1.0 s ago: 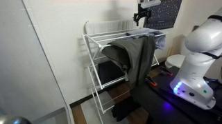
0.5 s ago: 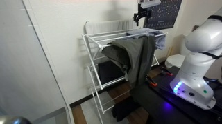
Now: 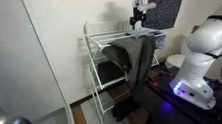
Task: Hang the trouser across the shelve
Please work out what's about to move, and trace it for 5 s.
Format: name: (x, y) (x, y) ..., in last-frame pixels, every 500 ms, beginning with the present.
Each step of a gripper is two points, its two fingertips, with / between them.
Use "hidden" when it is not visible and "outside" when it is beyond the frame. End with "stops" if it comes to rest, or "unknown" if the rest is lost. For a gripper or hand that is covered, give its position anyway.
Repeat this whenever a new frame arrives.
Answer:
olive green trousers: (133, 57) (133, 57) (133, 57) (134, 57) (134, 57) (134, 56) (134, 52) (134, 47) (133, 41) (129, 35) (126, 31)
gripper: (143, 27)/(134, 30) (139, 36)/(132, 39) (143, 41)/(136, 43) (143, 43)/(138, 45) (141, 45)/(141, 45) (138, 39)/(138, 39) (136, 29)/(136, 29) (130, 17)/(130, 17) (120, 2)/(120, 2) outside outside

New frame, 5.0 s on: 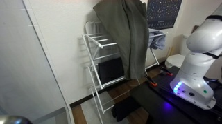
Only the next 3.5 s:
olive green trousers: (126, 31) (125, 35) (126, 38) (128, 43) (128, 48) stops
gripper: outside outside outside (112, 11)/(112, 11) (112, 28)/(111, 28) (111, 32)/(110, 32) (112, 28)/(106, 27) (117, 15)/(108, 15)

